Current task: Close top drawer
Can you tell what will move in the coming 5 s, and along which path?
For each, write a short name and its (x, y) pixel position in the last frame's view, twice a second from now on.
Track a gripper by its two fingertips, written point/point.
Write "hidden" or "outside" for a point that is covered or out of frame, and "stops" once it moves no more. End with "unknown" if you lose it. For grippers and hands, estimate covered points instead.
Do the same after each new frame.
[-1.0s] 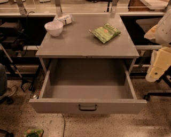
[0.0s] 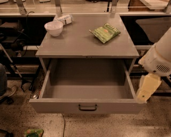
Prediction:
gray top drawer: (88, 86) (88, 86) (88, 86) (88, 86) (88, 86) (88, 84) (88, 79) (88, 78) (87, 74) (87, 71) (87, 68)
yellow-fingered robot gripper: (141, 102)/(138, 99) (132, 119)/(129, 115) (133, 124)/(130, 121) (132, 130)/(130, 126) (129, 124)/(127, 120) (126, 116)/(123, 113) (122, 111)/(120, 108) (119, 103)/(118, 100) (117, 95)/(115, 92) (113, 86)/(111, 84) (107, 79)/(106, 76)

